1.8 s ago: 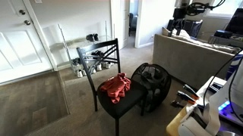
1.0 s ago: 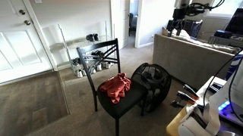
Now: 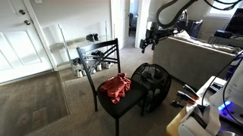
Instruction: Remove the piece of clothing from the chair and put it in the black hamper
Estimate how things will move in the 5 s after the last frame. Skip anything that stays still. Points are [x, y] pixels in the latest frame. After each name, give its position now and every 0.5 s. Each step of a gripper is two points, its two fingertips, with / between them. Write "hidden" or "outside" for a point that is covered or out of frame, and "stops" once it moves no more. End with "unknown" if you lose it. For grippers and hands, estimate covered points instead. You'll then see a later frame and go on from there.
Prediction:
gripper: [152, 50]/[143, 53] [149, 53]/[140, 56] [148, 54]/[139, 57] [133, 64]/[125, 68] [126, 68]/[118, 72] [124, 70]/[117, 74] [123, 71]/[116, 74] [122, 75]/[115, 79] [125, 82]/[118, 86] [123, 84]/[117, 87] [121, 85]/[119, 86]

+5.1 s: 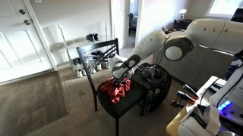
red piece of clothing: [117, 88] [118, 86] [121, 84] [124, 82] [124, 81] [127, 75] [131, 70] [139, 65] [151, 63] [155, 62] [155, 60]
gripper: [121, 85]/[119, 86] [121, 80]/[121, 80] [127, 73]/[126, 73] [129, 73]/[128, 73] [129, 73]/[128, 73] [131, 64]/[130, 64] [137, 56]/[136, 55] [144, 50]/[143, 49] [159, 46]/[159, 45] [163, 45]/[162, 45] [161, 40]/[161, 39]

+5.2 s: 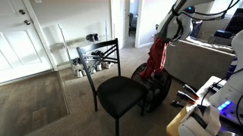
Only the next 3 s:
red piece of clothing: [156, 59] [157, 57] [160, 53] [152, 57] [152, 58] [152, 63] [150, 79]
gripper: [162, 39]/[162, 38] [164, 36]/[164, 35] [164, 33]/[164, 33] [157, 37]/[156, 36] [157, 39]/[156, 38] [158, 40]/[156, 38] [158, 42]/[154, 36]

